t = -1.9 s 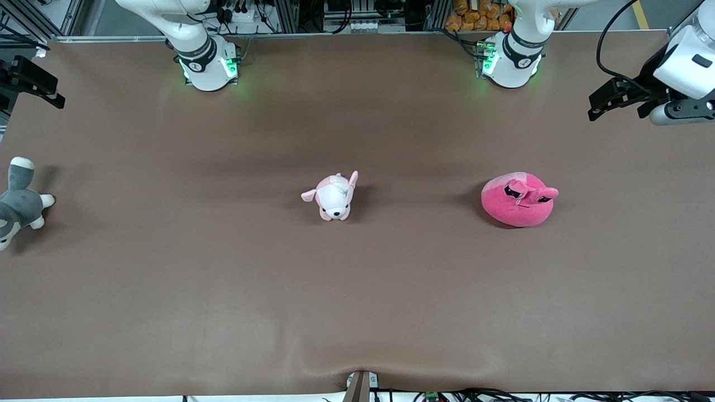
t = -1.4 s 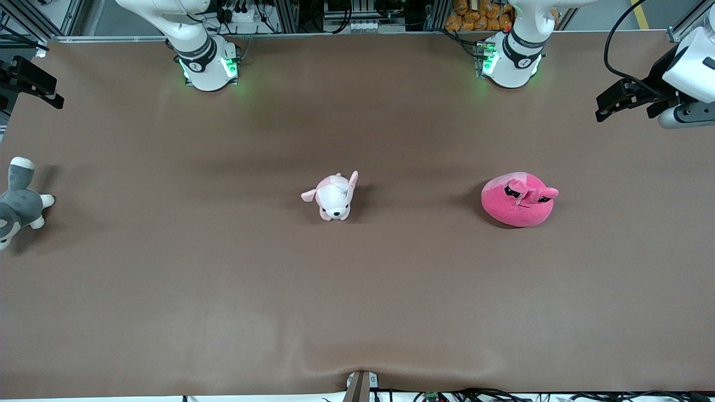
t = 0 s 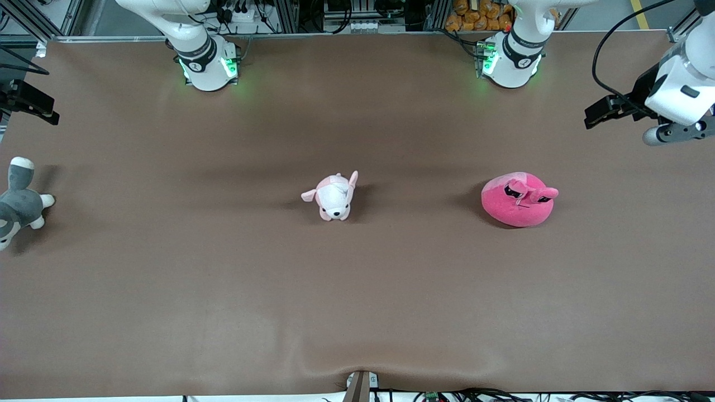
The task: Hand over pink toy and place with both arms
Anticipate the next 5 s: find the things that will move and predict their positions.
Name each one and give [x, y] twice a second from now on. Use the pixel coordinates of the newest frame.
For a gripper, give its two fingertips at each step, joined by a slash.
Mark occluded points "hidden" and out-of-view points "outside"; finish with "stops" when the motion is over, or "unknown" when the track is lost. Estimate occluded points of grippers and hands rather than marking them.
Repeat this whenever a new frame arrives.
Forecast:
bright pink flamingo plush: [520, 200] [520, 200] [520, 200] [520, 200] [520, 200] [520, 200] [520, 200] [520, 201] [521, 206] [519, 208] [496, 198]
robot's left gripper: [589, 127]/[633, 119] [578, 140]/[616, 123] [571, 149]/[603, 126] [571, 164]/[595, 135] [562, 183]/[575, 150] [548, 200]/[553, 166] [542, 208]/[545, 175] [540, 209]/[541, 185] [539, 201]/[539, 195] [537, 198]/[538, 194] [521, 187]/[521, 182]
robot's right gripper: [2, 118]/[56, 120] [5, 121]/[58, 123] [5, 122]/[58, 124] [8, 124]/[60, 125] [68, 115]/[98, 132] [119, 110]/[141, 135] [148, 118]/[168, 146] [227, 125]/[241, 162] [295, 132]/[304, 171] [313, 136]/[321, 174] [314, 136]/[322, 174]

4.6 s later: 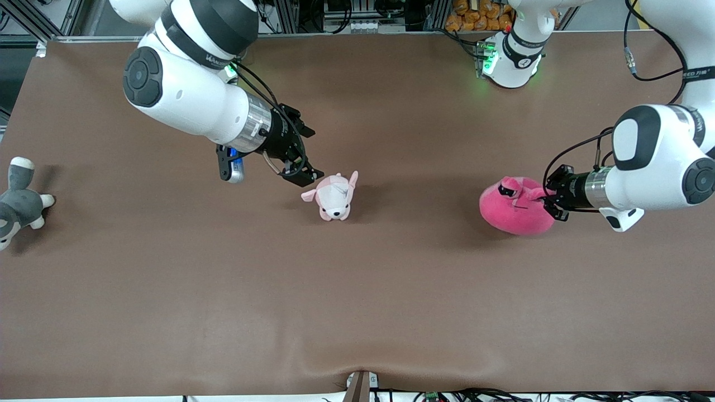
bright pink flamingo plush: [517, 205] [492, 197] [449, 192] [424, 188] [410, 186] [373, 199] [269, 242] [186, 249] [147, 232] [138, 226] [136, 228]
robot's left gripper: [537, 196]/[537, 192] [513, 185]/[513, 181] [463, 178]/[463, 173] [430, 173]/[429, 168] [420, 168]/[419, 164] [422, 176]/[421, 161] [472, 180]/[477, 139] [533, 170]/[553, 133] [566, 167]/[597, 137] [578, 167]/[619, 148] [594, 163]/[639, 150]
robot's right gripper: [312, 136]/[321, 174] [317, 136]/[324, 174] [382, 131]/[381, 169] [398, 150]/[394, 184] [397, 169]/[397, 176] [368, 187]/[368, 192] [273, 227]/[271, 232] [154, 242]/[153, 247] [120, 222]/[120, 226] [105, 209]/[110, 233] [55, 181]/[77, 204]

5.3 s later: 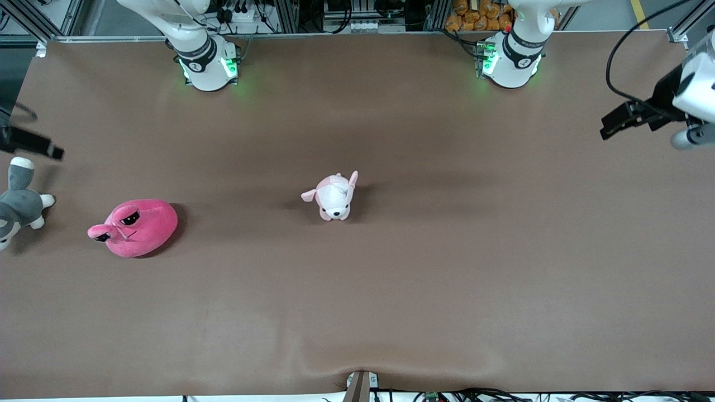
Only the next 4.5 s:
robot's left gripper: [606, 139]/[651, 130] [589, 116]/[635, 111] [596, 113]/[643, 108] [610, 106]/[657, 100] stops
robot's right gripper: [20, 151]/[62, 158] outside/[47, 109] [18, 102]/[71, 104] stops

